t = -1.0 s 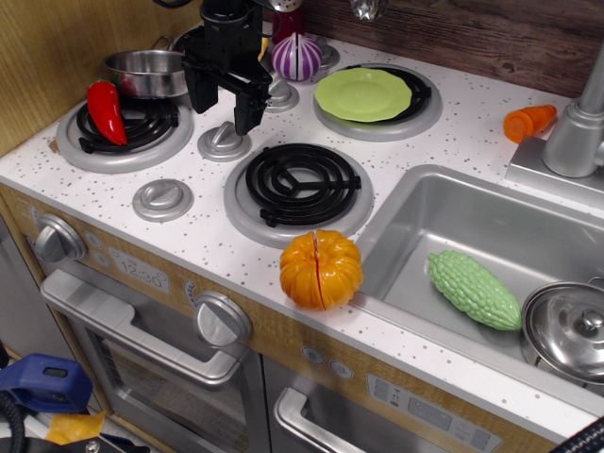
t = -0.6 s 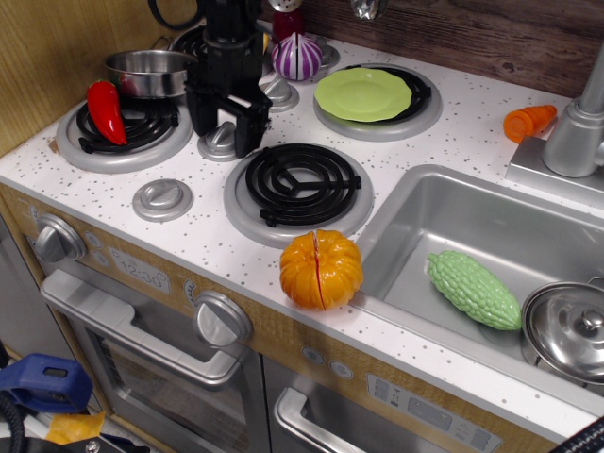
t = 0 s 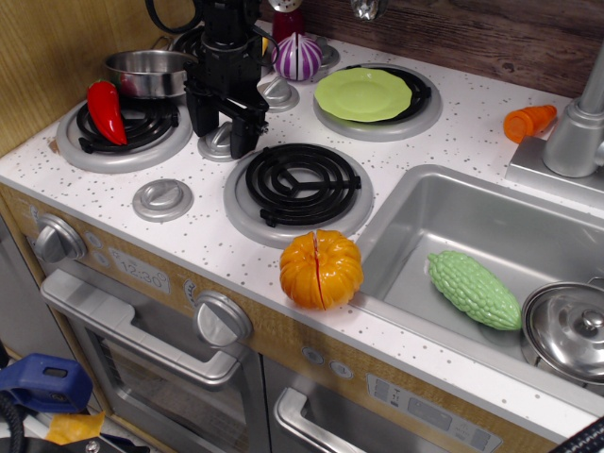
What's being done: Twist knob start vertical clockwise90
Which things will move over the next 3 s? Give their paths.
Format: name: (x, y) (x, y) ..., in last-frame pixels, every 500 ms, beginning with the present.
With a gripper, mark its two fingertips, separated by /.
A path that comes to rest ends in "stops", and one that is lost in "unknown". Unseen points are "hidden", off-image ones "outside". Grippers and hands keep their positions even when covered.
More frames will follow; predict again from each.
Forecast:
black robot gripper: (204, 136)/(238, 158) (207, 137)/(230, 151) (210, 138)/(223, 144) (214, 136)/(221, 144) (219, 134)/(218, 143) (225, 134)/(216, 142) (228, 133)/(215, 142)

